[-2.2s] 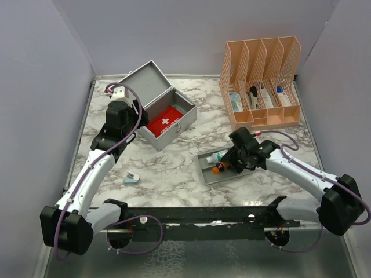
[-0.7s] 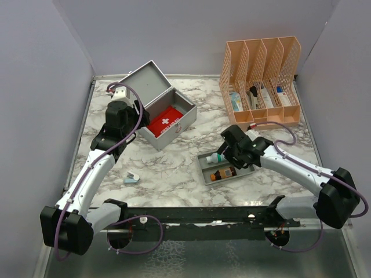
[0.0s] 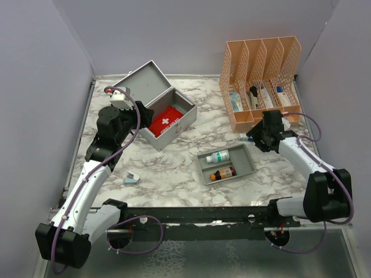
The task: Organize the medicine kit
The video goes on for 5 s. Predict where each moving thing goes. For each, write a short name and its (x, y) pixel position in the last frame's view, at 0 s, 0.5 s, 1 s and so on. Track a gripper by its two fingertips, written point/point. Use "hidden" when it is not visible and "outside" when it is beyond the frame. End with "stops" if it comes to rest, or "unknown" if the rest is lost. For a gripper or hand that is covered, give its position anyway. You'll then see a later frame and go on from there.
small white and blue packet: (249, 137) (249, 137) (249, 137) (252, 135) (254, 137) (248, 153) (240, 162) stops
robot's left gripper: (140, 110)/(153, 110) (141, 110)/(153, 110) (141, 109)/(154, 110) (141, 110)/(154, 110) (144, 110)/(157, 111) (157, 112)/(168, 115) (159, 112)/(169, 116) (166, 115)/(176, 121) (198, 139)/(205, 147) (217, 149)/(221, 156) (217, 161)/(220, 166)
robot's right gripper: (248, 135)/(256, 144) (248, 135)/(252, 142) (246, 134)/(250, 141) (253, 135)/(254, 136) (255, 135)/(257, 136) (249, 152)/(250, 152) (238, 160)/(241, 160) (235, 156)/(242, 156) (243, 146)/(249, 148) (259, 149)/(264, 153) (257, 151)/(261, 155)

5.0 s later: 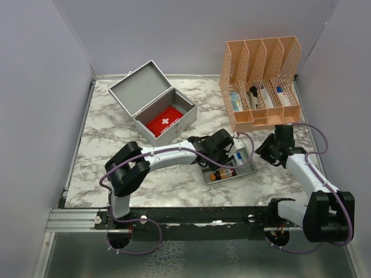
gray divided tray: (226, 164) (226, 164) (226, 164) (226, 164) (224, 163) (219, 153) (200, 131) (178, 111) (168, 105) (164, 110) (165, 112)
brown bottle with orange cap: (223, 174) (223, 174) (223, 174) (223, 174) (223, 173) (216, 164) (198, 144) (177, 124) (164, 116) (160, 120) (161, 123)
white bottle with green label: hidden hidden hidden hidden hidden hidden hidden (155, 104) (152, 105) (148, 109) (149, 113)
small white and blue packet: (238, 159) (238, 159) (238, 159) (238, 159) (237, 157) (231, 145) (211, 122) (189, 101) (178, 96) (175, 102) (175, 106)
robot's left gripper: (217, 162)/(220, 167) (219, 162)/(221, 166) (221, 163)/(222, 166) (222, 167)/(222, 167) (219, 166)/(219, 166) (217, 158)/(217, 158) (198, 133)/(198, 133) (177, 102)/(177, 102) (166, 108)/(166, 108) (162, 110)/(162, 110) (162, 114)/(162, 114)
robot's right gripper: (257, 151)/(261, 155) (257, 150)/(262, 154) (258, 144)/(263, 148) (259, 145)/(263, 149) (260, 142)/(264, 146) (260, 143)/(264, 147) (260, 142)/(264, 146) (258, 144)/(262, 148) (256, 146)/(260, 149) stops

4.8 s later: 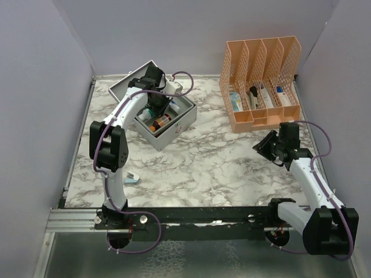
robot's left gripper: (162, 115)/(162, 115) (163, 115)/(163, 115) (164, 115)/(164, 115) (165, 116)/(165, 116) (165, 117)/(165, 117) (165, 116)/(166, 117) (159, 103)/(167, 109) (137, 87)/(150, 91) (89, 95)/(108, 86) (101, 90)/(117, 82) (111, 92)/(123, 84)
robot's right gripper: (254, 147)/(258, 151) (254, 147)/(257, 151) (254, 147)/(257, 151) (254, 147)/(257, 151) (254, 147)/(257, 151) (254, 147)/(257, 151) (253, 147)/(256, 151) (252, 147)/(255, 150) (250, 146)/(254, 149) (247, 144)/(252, 148) (247, 144)/(251, 147)

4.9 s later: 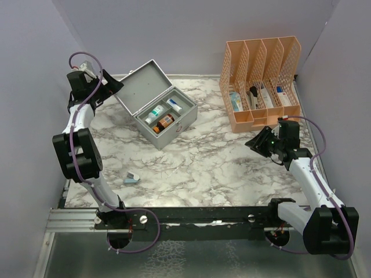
silver metal first aid case: (157, 105) (157, 105) (159, 104) (163, 105) (166, 111) (167, 114) (167, 115) (167, 115) (168, 127) (169, 132) (169, 132)
robot's left gripper: (109, 92)/(121, 84) (115, 93)/(124, 87) (119, 91)/(129, 89) (130, 88)/(139, 92) (140, 92)/(150, 98) (140, 84)/(153, 84) (148, 101)/(157, 98) (152, 101)/(156, 100) (153, 111)/(155, 111) (149, 118)/(155, 117) (149, 120)/(152, 119)
robot's right gripper: (247, 144)/(251, 147) (247, 143)/(251, 147) (247, 143)/(251, 147) (246, 143)/(251, 146) (246, 143)/(251, 146) (224, 138)/(231, 141) (197, 106)/(206, 110) (192, 97)/(199, 99) (195, 108)/(199, 109) (201, 112)/(211, 113) (205, 129)/(215, 126)

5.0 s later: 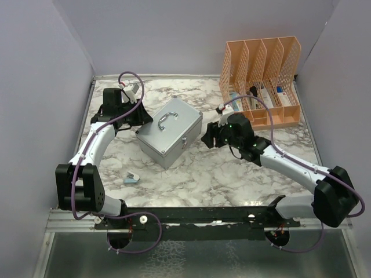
robot's right gripper: (202, 138)/(212, 134) (186, 146)/(195, 141) (181, 145)/(190, 141) (188, 141)/(195, 139) (196, 139)/(200, 138) (192, 138)/(198, 137) (184, 142)/(191, 139) (188, 137)/(193, 134) (190, 136)/(194, 135) (192, 135)/(196, 133) (192, 133)/(198, 131)

